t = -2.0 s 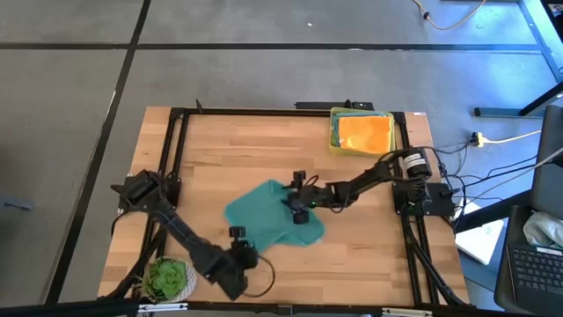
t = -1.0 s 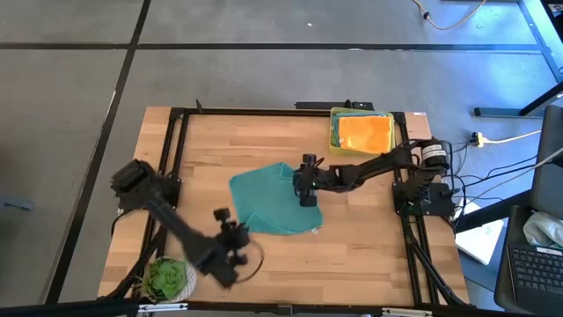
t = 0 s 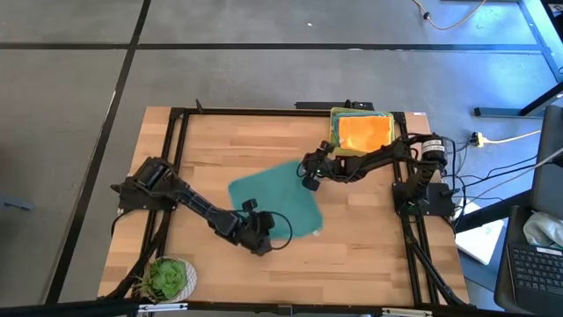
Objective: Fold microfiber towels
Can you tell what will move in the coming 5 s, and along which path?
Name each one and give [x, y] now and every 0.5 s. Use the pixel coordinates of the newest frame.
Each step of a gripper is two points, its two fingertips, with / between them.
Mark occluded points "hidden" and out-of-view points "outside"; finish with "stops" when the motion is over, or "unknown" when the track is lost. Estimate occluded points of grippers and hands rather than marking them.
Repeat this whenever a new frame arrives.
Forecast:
robot's left gripper: [269, 221]/[271, 225] [261, 223]/[262, 226] [250, 225]/[251, 231] [252, 224]/[250, 231] [253, 221]/[251, 228] [252, 221]/[250, 228] [250, 224]/[249, 231] [250, 222]/[249, 229] [249, 225]/[248, 226] [250, 228]/[250, 228] [237, 226]/[237, 226]
robot's right gripper: [304, 165]/[309, 156] [302, 177]/[305, 167] [323, 234]/[317, 224] [321, 244]/[315, 233] [321, 246]/[316, 235] [321, 246]/[316, 236] [321, 247]/[316, 236] [321, 246]/[316, 235] [314, 247]/[310, 236] [313, 247]/[309, 235] [313, 233]/[313, 232]

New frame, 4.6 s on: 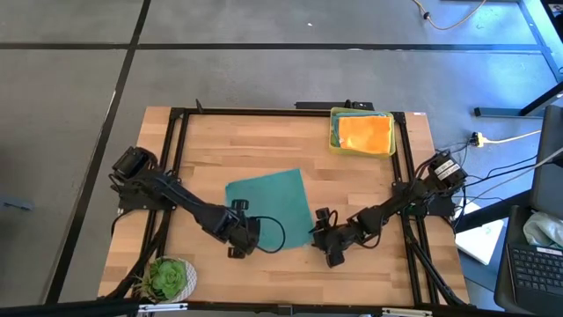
teal microfiber towel: [271, 210] [271, 205] [270, 199] [271, 196] [271, 194] [272, 193] [272, 193] [271, 194] [280, 197] [293, 195] [291, 200]
robot's left gripper: [249, 229]/[249, 229] [236, 228]/[236, 228] [231, 206]/[231, 206] [232, 194]/[232, 194] [233, 186]/[235, 190] [224, 179]/[228, 184] [230, 193]/[233, 199] [241, 206]/[244, 212] [254, 224]/[258, 230] [267, 221]/[270, 227] [263, 204]/[266, 210]
robot's right gripper: [312, 245]/[309, 233] [314, 235]/[314, 234] [306, 203]/[306, 202] [305, 187]/[305, 186] [306, 187]/[306, 180] [308, 180]/[311, 167] [306, 189]/[308, 176] [300, 206]/[300, 194] [314, 194]/[312, 186] [311, 231]/[307, 220] [289, 250]/[286, 238]

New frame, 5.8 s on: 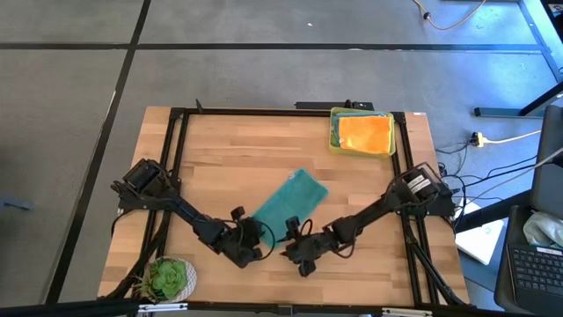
teal microfiber towel: [289, 208] [289, 208] [288, 210] [288, 210] [288, 210] [288, 210] [291, 211] [297, 213] [304, 219] stops
robot's left gripper: [262, 225]/[265, 232] [263, 226]/[266, 232] [261, 233]/[263, 240] [259, 250]/[258, 257] [264, 239]/[263, 250] [263, 234]/[265, 246] [262, 234]/[263, 241] [273, 242]/[273, 242] [283, 245]/[283, 245] [291, 216]/[291, 216] [291, 207]/[291, 207]
robot's right gripper: [281, 254]/[278, 243] [274, 253]/[272, 242] [276, 251]/[276, 250] [277, 248]/[277, 247] [276, 247]/[276, 247] [274, 248]/[274, 248] [285, 242]/[285, 242] [302, 239]/[302, 239] [320, 248]/[320, 247] [329, 216]/[329, 215] [326, 204]/[326, 203]

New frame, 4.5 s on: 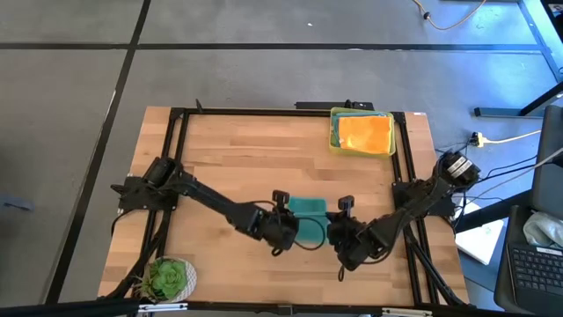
teal microfiber towel: [306, 220] [308, 218] [309, 215] [310, 213] [311, 212] [311, 211] [308, 213] [306, 212] [305, 209] [304, 207] [301, 204]
robot's left gripper: [291, 216]/[291, 216] [291, 207]/[291, 207] [290, 201]/[290, 201] [291, 196]/[291, 199] [303, 202]/[303, 208] [308, 208]/[308, 214] [306, 211]/[306, 217] [290, 208]/[290, 214] [270, 210]/[271, 216] stops
robot's right gripper: [329, 216]/[329, 215] [326, 204]/[326, 203] [324, 197]/[324, 196] [327, 196]/[327, 195] [327, 196]/[328, 189] [326, 227]/[326, 218] [326, 229]/[326, 220] [311, 244]/[310, 234] [308, 237]/[307, 223] [308, 233]/[308, 220] [304, 221]/[304, 221]

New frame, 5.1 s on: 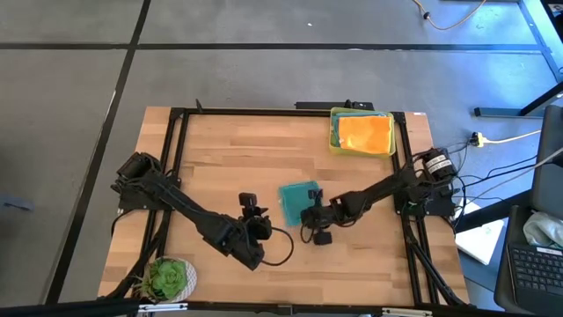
teal microfiber towel: [301, 203] [340, 165] [358, 145] [364, 140] [364, 136] stops
robot's left gripper: [268, 209]/[269, 215] [262, 208]/[263, 215] [262, 208]/[263, 214] [262, 207]/[263, 213] [263, 207]/[264, 213] [263, 207]/[264, 214] [263, 208]/[264, 214] [263, 207]/[265, 213] [263, 207]/[264, 213] [264, 206]/[265, 213] [248, 173]/[248, 174]
robot's right gripper: [306, 218]/[306, 218] [340, 167]/[340, 167] [359, 145]/[359, 144] [368, 125]/[368, 124] [365, 122]/[365, 121] [363, 121]/[368, 112] [353, 140]/[357, 135] [352, 141]/[355, 137] [366, 126]/[369, 123] [372, 127]/[376, 123] [355, 130]/[358, 127]

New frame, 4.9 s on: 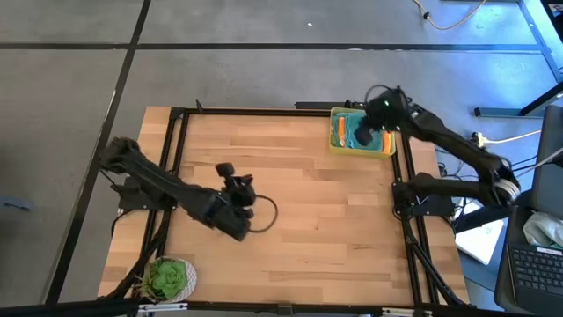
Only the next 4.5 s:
robot's left gripper: [252, 176]/[253, 179] [250, 178]/[250, 178] [241, 173]/[241, 173] [231, 170]/[231, 170] [227, 165]/[227, 165] [222, 172]/[222, 172] [224, 178]/[224, 178] stops
robot's right gripper: [358, 121]/[362, 118] [351, 161]/[352, 157] [350, 178]/[350, 178] [351, 187]/[351, 186] stops

